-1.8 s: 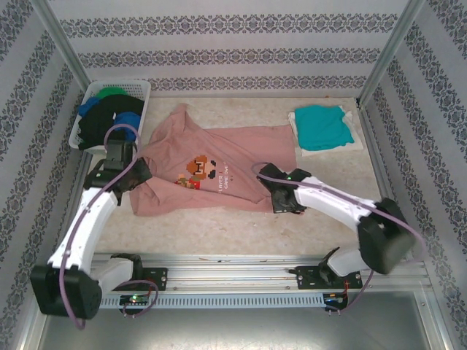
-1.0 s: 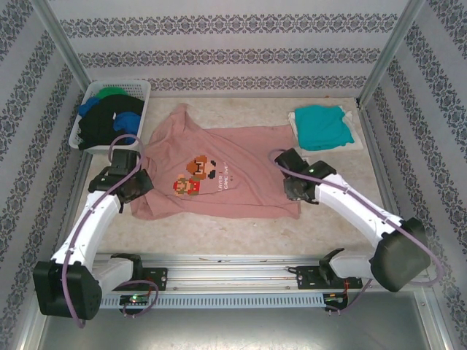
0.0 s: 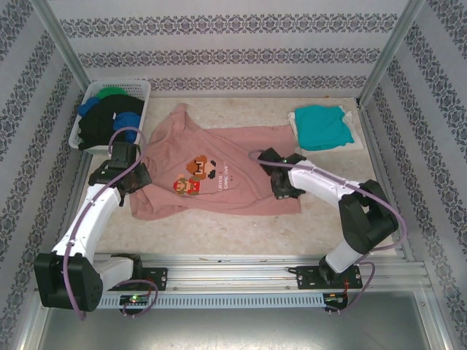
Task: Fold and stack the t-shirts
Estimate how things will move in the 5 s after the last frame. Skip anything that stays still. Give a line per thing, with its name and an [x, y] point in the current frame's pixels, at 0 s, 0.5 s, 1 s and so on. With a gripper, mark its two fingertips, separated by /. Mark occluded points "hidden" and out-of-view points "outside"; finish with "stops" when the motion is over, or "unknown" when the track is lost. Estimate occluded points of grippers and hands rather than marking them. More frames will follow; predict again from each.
robot's left gripper: [139, 179]/[139, 179] [139, 180]/[139, 180] [140, 180]/[140, 179] [139, 179]/[139, 179] [139, 178]/[139, 178] [139, 178]/[139, 178] [139, 178]/[139, 178] [139, 177]/[139, 176] [131, 177]/[131, 177] [134, 183]/[134, 183] [153, 153]/[153, 153]
robot's right gripper: [289, 193]/[293, 192] [286, 186]/[296, 186] [287, 203]/[296, 203] [291, 201]/[297, 201] [293, 201]/[294, 201] [292, 199]/[300, 199] [292, 201]/[296, 201] [293, 199]/[294, 199] [306, 198]/[307, 198] [309, 197]/[310, 197] [304, 177]/[304, 177]

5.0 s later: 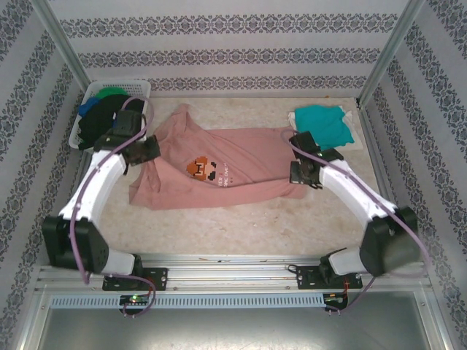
robot's left gripper: [153, 152]/[153, 152] [162, 133]/[162, 133] [158, 138]/[158, 138] [153, 137]/[153, 137] [151, 138]/[160, 136] [141, 193]/[155, 189] [145, 190]/[150, 188] [137, 185]/[137, 185] [136, 189]/[147, 184] [144, 189]/[144, 189] [134, 191]/[134, 191]
robot's right gripper: [304, 177]/[304, 177] [294, 167]/[295, 167] [297, 160]/[297, 160] [298, 162]/[300, 163] [291, 159]/[302, 159] [288, 195]/[302, 196] [295, 192]/[304, 194] [306, 188]/[307, 188] [303, 183]/[315, 186] [295, 180]/[306, 182] [301, 189]/[307, 191]

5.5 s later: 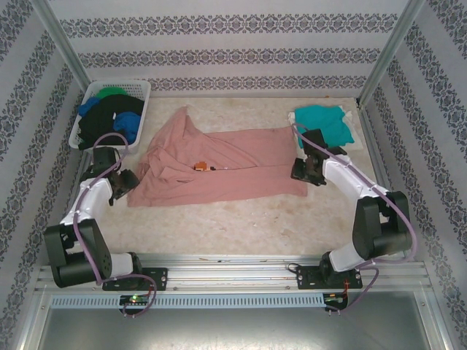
robot's left gripper: [124, 189]/[133, 183] [158, 170]/[171, 166] [163, 170]/[170, 168] [166, 165]/[166, 165] [150, 172]/[150, 172] [152, 192]/[152, 192] [162, 171]/[162, 171] [164, 160]/[164, 160] [146, 169]/[165, 167] [145, 200]/[161, 193] [148, 194]/[150, 193]
robot's right gripper: [297, 176]/[307, 178] [289, 166]/[300, 167] [290, 166]/[301, 166] [295, 166]/[296, 166] [295, 174]/[295, 174] [311, 191]/[312, 191] [303, 173]/[304, 173] [296, 168]/[300, 168] [292, 183]/[308, 185] [293, 194]/[306, 198] [306, 191]/[311, 193]

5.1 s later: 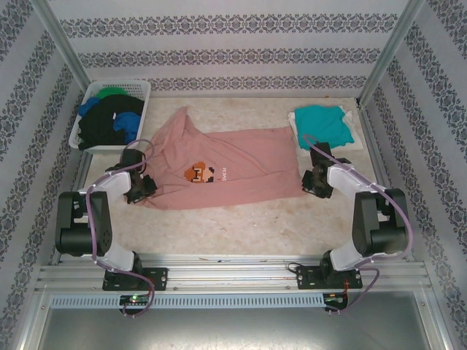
robot's left gripper: [146, 194]/[149, 193] [143, 183]/[154, 178] [161, 178]/[173, 175] [167, 175]/[171, 174] [177, 161]/[177, 161] [188, 158]/[197, 161] [165, 158]/[180, 161] [164, 170]/[175, 171] [172, 160]/[173, 160] [176, 149]/[176, 149] [165, 142]/[178, 144]
robot's right gripper: [308, 190]/[314, 192] [287, 185]/[298, 187] [292, 188]/[304, 192] [292, 188]/[304, 191] [293, 187]/[305, 191] [292, 188]/[304, 191] [291, 189]/[304, 192] [292, 187]/[305, 191] [291, 188]/[304, 191] [289, 190]/[302, 192] [284, 184]/[298, 186]

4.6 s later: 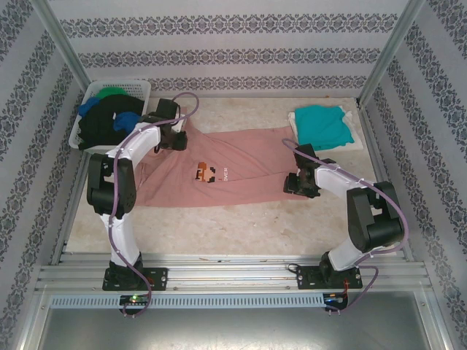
robot's left gripper: [178, 145]/[182, 146] [160, 147]/[176, 148] [144, 188]/[159, 183] [133, 194]/[147, 186] [131, 188]/[145, 179] [161, 173]/[175, 167] [163, 158]/[179, 152] [163, 123]/[184, 117] [172, 120]/[190, 116] [180, 120]/[184, 119] [173, 103]/[173, 103]
robot's right gripper: [289, 190]/[302, 192] [280, 179]/[294, 181] [263, 188]/[277, 189] [274, 195]/[288, 198] [281, 193]/[295, 197] [285, 196]/[300, 201] [273, 178]/[289, 182] [264, 139]/[280, 141] [273, 131]/[288, 132] [274, 133]/[283, 134] [280, 134]/[281, 134]

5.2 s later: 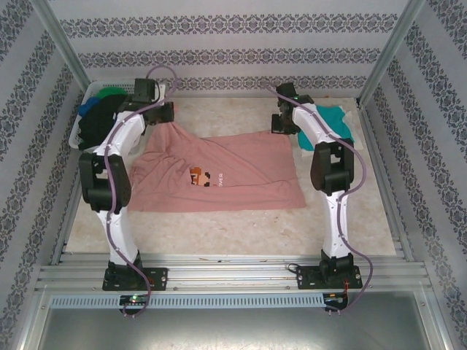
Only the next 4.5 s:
robot's left gripper: [170, 113]/[170, 113] [160, 143]/[160, 143] [148, 166]/[148, 166] [144, 136]/[144, 136] [147, 166]/[147, 166] [146, 166]/[146, 166] [147, 165]/[147, 165] [147, 165]/[147, 165] [147, 164]/[147, 164] [147, 161]/[147, 161]
robot's right gripper: [282, 132]/[282, 132] [286, 146]/[287, 146] [291, 159]/[292, 159] [294, 139]/[295, 139] [284, 132]/[293, 134] [280, 143]/[290, 144] [279, 140]/[289, 141] [280, 141]/[285, 142] [278, 139]/[286, 140] [279, 141]/[282, 141]

